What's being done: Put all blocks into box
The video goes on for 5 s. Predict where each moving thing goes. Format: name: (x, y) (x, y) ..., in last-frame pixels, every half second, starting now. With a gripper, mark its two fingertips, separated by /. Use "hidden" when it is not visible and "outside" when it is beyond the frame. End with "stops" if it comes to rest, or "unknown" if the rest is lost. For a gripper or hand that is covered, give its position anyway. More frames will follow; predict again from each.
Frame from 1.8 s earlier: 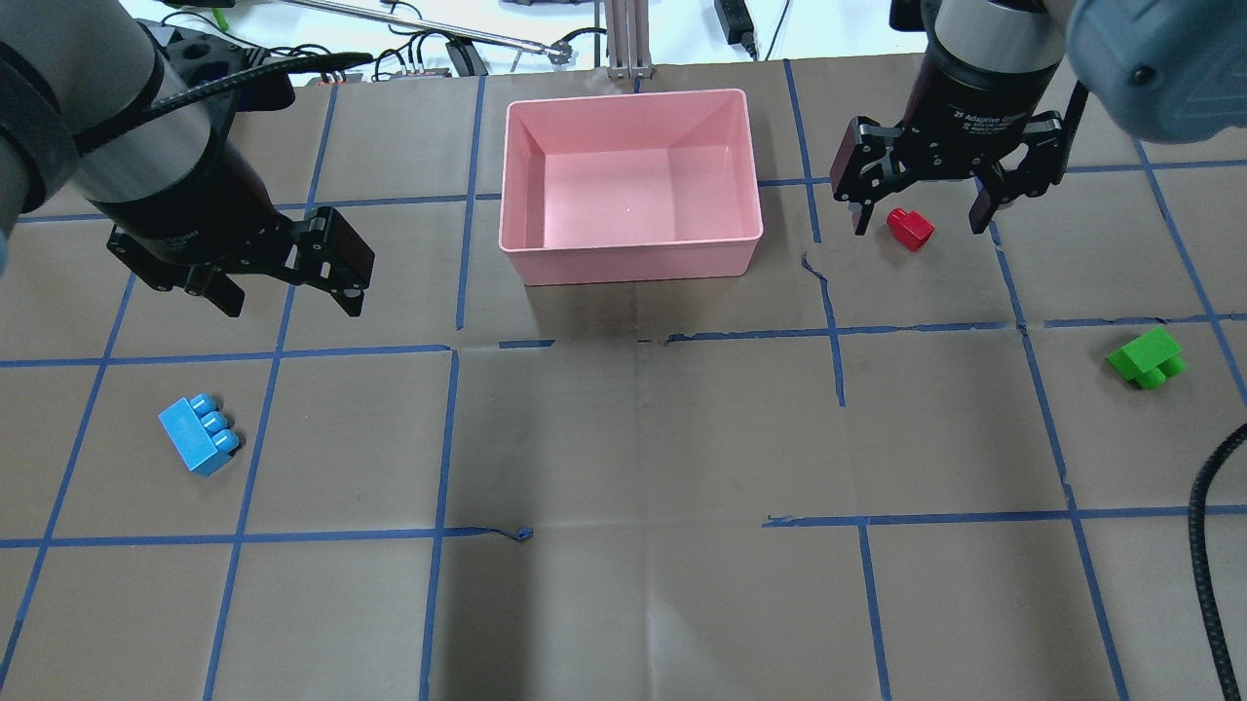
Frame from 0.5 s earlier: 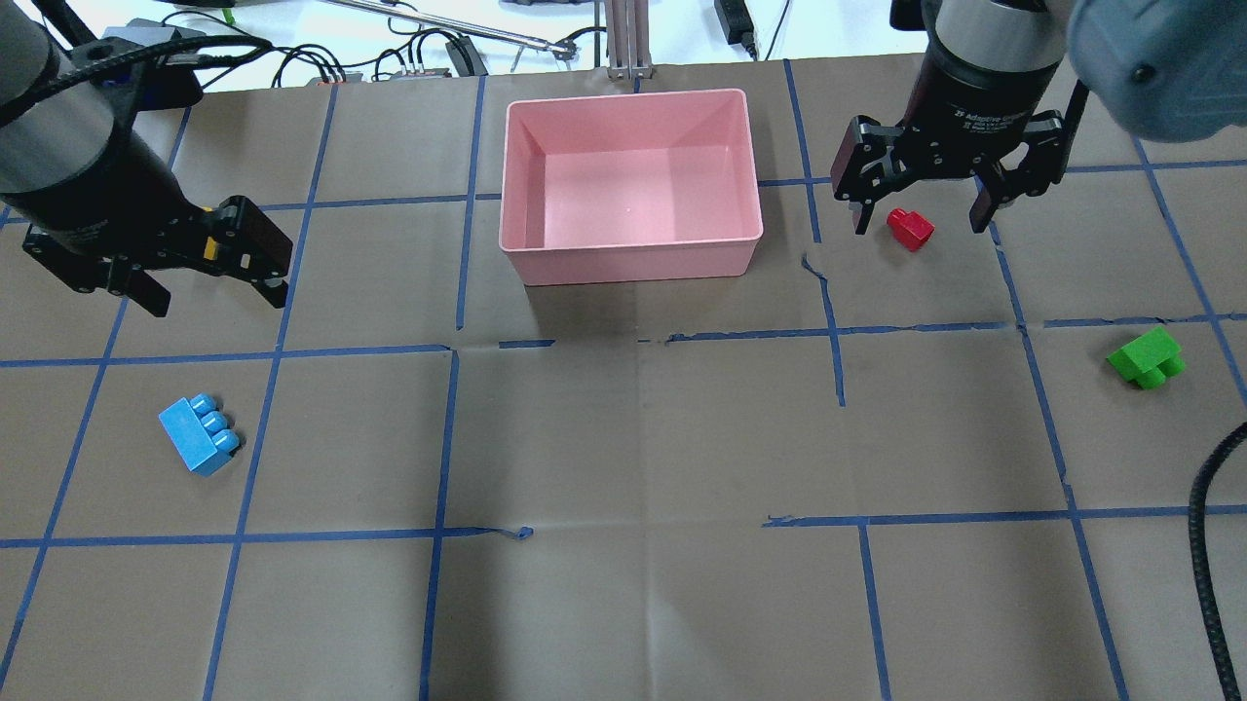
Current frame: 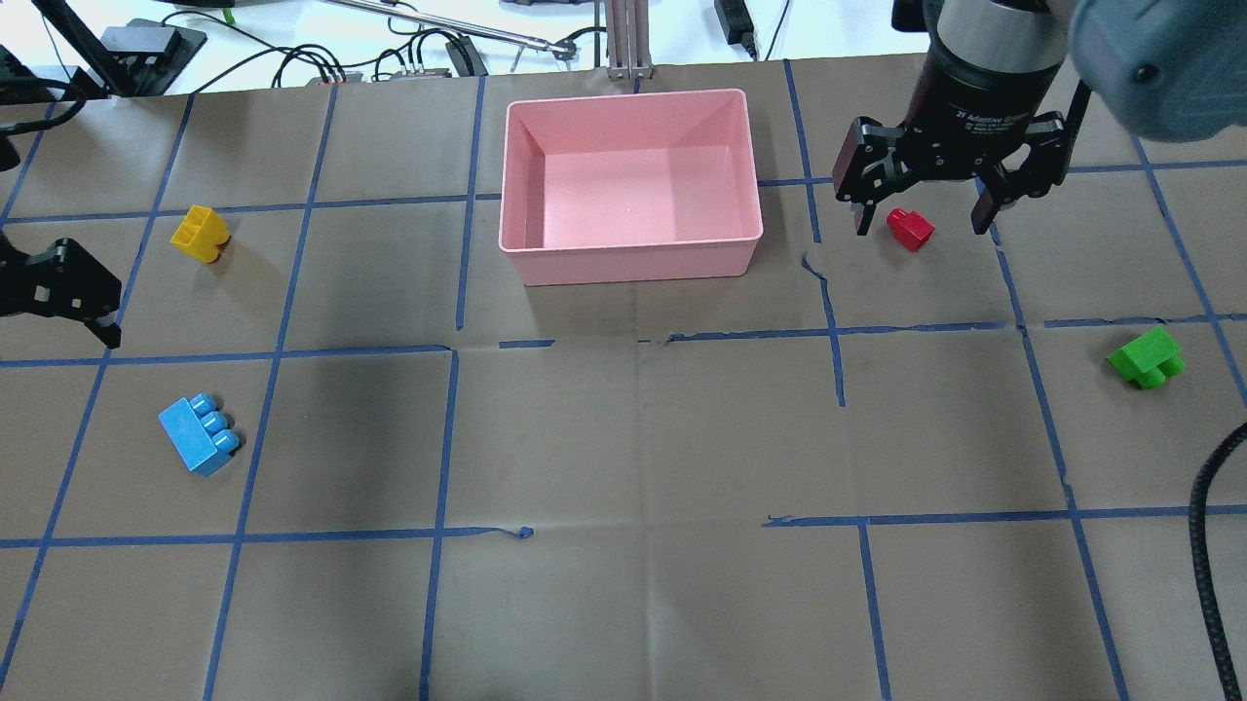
blue block: (199, 432) (199, 432) (199, 432) (199, 432) (196, 437) (195, 440) (185, 438) (192, 412) (242, 341) (292, 270) (359, 217)
green block: (1146, 356) (1146, 356) (1146, 356) (1146, 356) (1146, 356) (1146, 356) (1146, 356) (1148, 353) (1155, 344) (1162, 335) (1161, 310)
robot's left gripper: (3, 361)/(115, 337) outside/(80, 366) (79, 422)/(155, 392) (146, 425)/(210, 397) (154, 436)/(217, 411) (161, 441)/(221, 416) (174, 440)/(219, 421) (194, 422)/(205, 418) (205, 384)/(217, 381) (267, 287)/(279, 286) (392, 194)/(404, 194)
robot's right gripper: (863, 229)/(969, 228) (871, 225)/(979, 225) (949, 218)/(1052, 208) (1125, 228)/(1210, 201) (1225, 273)/outside (1175, 330)/(1236, 303) (1137, 355)/(1191, 326) (1130, 367)/(1182, 337) (1124, 378)/(1174, 348) (1132, 371)/(1168, 349) (1158, 318)/(1199, 296)

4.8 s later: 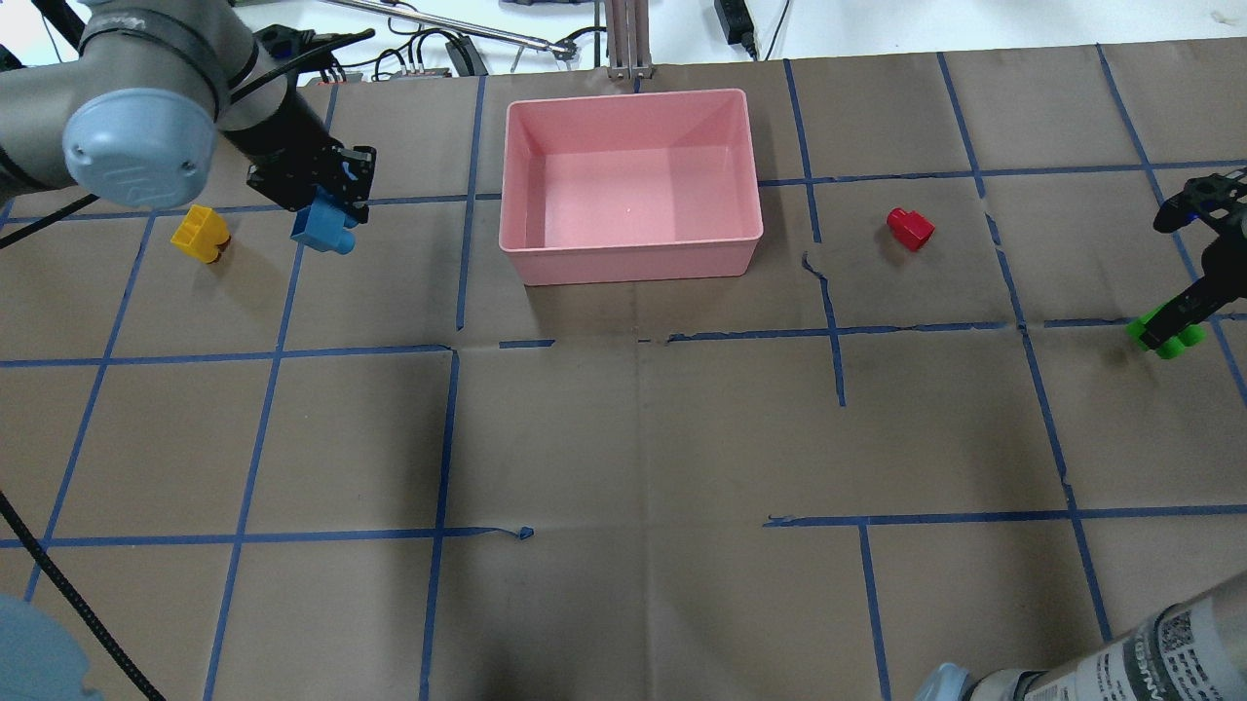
blue block: (325, 222) (426, 207) (526, 193) (561, 214) stops
green block: (1167, 329) (1149, 273) (1130, 216) (1087, 204) (1005, 191) (887, 181) (768, 171) (702, 204) (676, 240) stops
robot's left gripper: (349, 218)/(361, 216) (456, 179)/(468, 179) (541, 183)/(553, 184) (540, 189)/(574, 192) (409, 166)/(480, 167) (218, 224)/(292, 220) (117, 254)/(181, 264) (120, 240)/(178, 253) (158, 227)/(212, 241) (176, 229)/(221, 242) (192, 234)/(214, 239)
robot's right gripper: (1148, 343)/(1187, 320) (1150, 273)/(1199, 254) (1100, 225)/(1161, 216) (1076, 214)/(1140, 209) (963, 197)/(1028, 194) (779, 163)/(840, 164) (692, 182)/(744, 181) (666, 196)/(736, 195) (677, 182)/(752, 180) (785, 162)/(863, 155) (856, 186)/(919, 168)

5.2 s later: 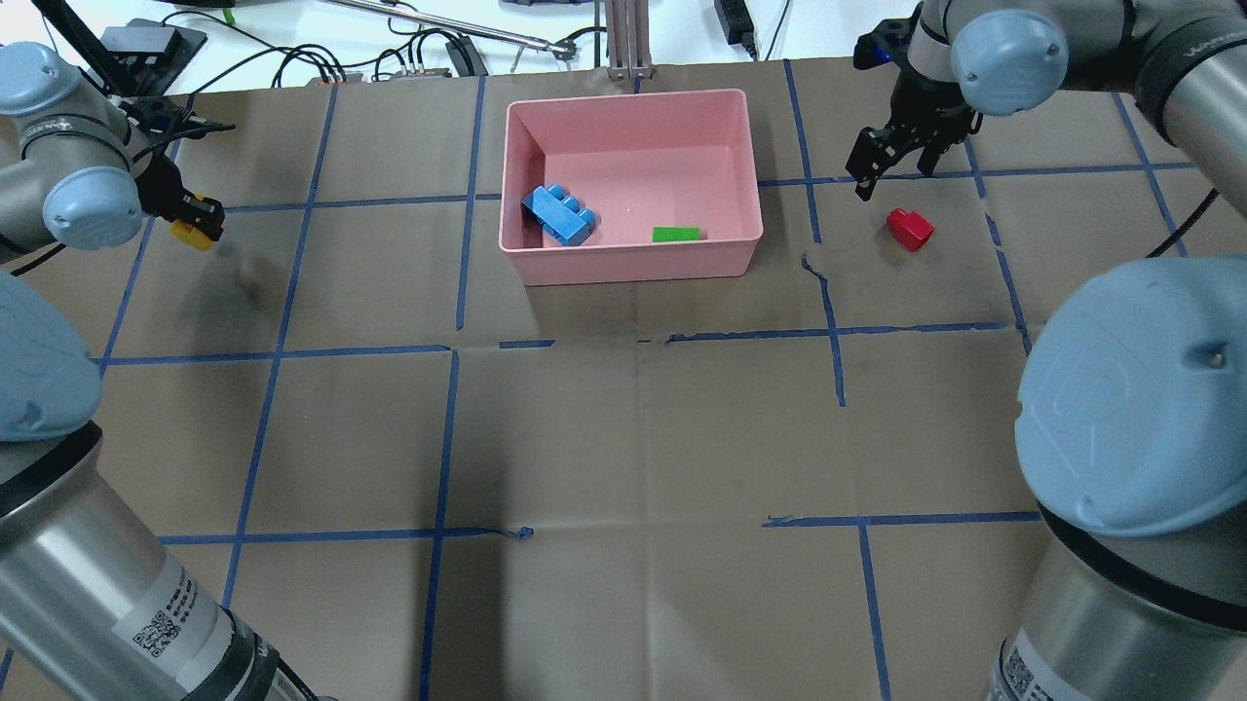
yellow block: (195, 226) (251, 189) (382, 193) (513, 198) (605, 193) (614, 179) stops
red block: (908, 228) (908, 228) (908, 228) (908, 228) (912, 228) (921, 221) (911, 171) (806, 142) (718, 171) (687, 201) (710, 189)
robot's left gripper: (194, 226)/(216, 232) (255, 189)/(278, 196) (437, 161)/(461, 169) (557, 174)/(578, 185) (550, 166)/(599, 194) (467, 167)/(533, 202) (331, 197)/(420, 220) (260, 220)/(363, 235) (251, 237)/(354, 246) stops
robot's right gripper: (864, 195)/(921, 173) (873, 208)/(921, 179) (880, 238)/(926, 210) (884, 234)/(921, 212) (886, 228)/(917, 210) (896, 223)/(912, 213) (898, 170)/(917, 163) (795, 122)/(818, 118) (682, 159)/(705, 160) (656, 165)/(713, 167) (687, 148)/(768, 148)

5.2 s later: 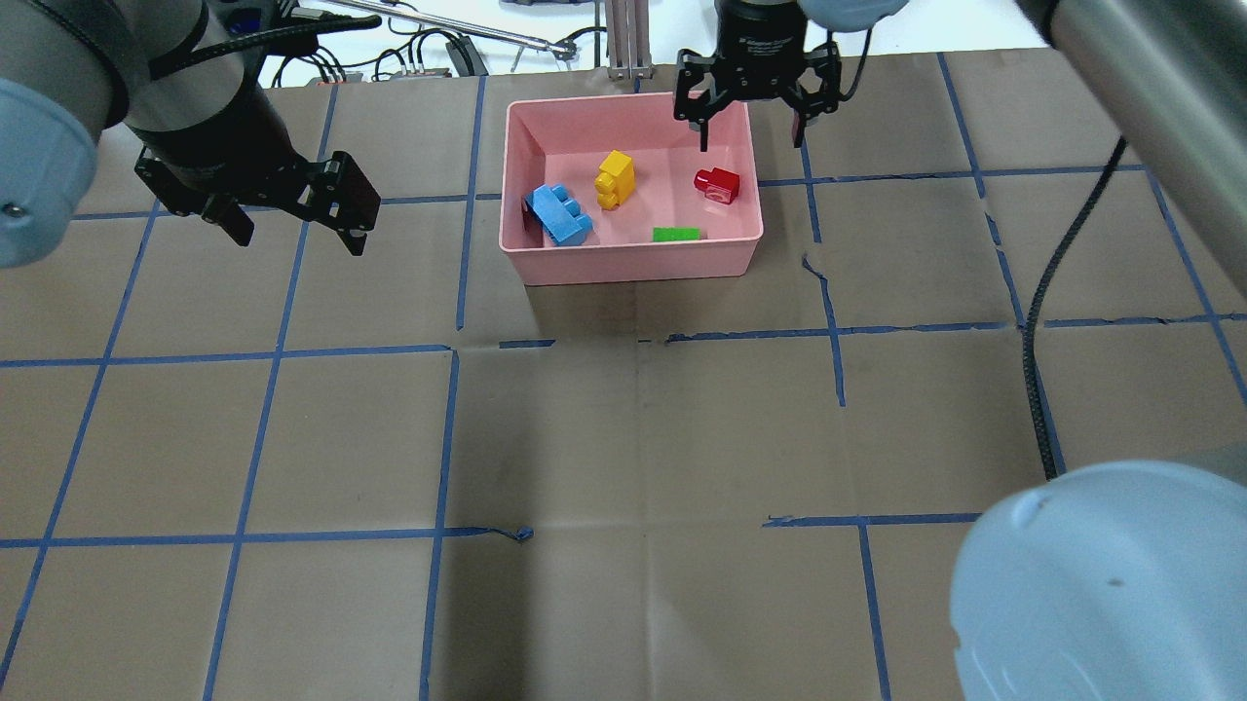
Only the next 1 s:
robot's right gripper: (722, 148)/(808, 145) (830, 212)/(929, 207) (857, 237)/(962, 235)

